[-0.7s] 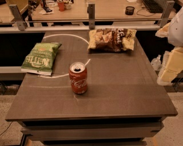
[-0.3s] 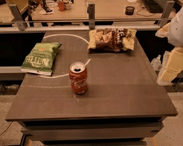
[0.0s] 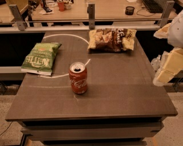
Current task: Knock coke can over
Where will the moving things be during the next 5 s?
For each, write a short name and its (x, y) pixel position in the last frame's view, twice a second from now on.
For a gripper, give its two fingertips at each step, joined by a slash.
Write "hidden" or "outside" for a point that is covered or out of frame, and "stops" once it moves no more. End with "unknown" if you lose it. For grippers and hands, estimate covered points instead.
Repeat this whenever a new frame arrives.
robot gripper: (156, 83)/(155, 35) (142, 91)/(149, 45) (129, 94)/(139, 49) (115, 95)/(128, 50) (104, 92)/(121, 49) (95, 88)/(116, 47) (86, 84)/(110, 45) (84, 87)/(109, 52) (83, 90)/(105, 55) (80, 92)/(99, 57) (75, 94)/(93, 59)

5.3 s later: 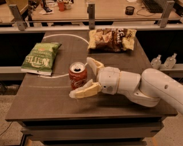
red coke can: (78, 78) (78, 78) (79, 77) (83, 72) (89, 63) (97, 55) (104, 52) (110, 58) (112, 65) (113, 70) (113, 72)
robot gripper: (71, 95)/(89, 60) (68, 95)/(83, 61) (69, 88)/(79, 64) (73, 78)/(80, 62) (80, 69)/(87, 53) (89, 62)/(94, 46) (96, 61)/(99, 45) (104, 68)/(104, 53) (109, 76)/(108, 60) (110, 80)/(109, 64) (111, 82)/(109, 66)

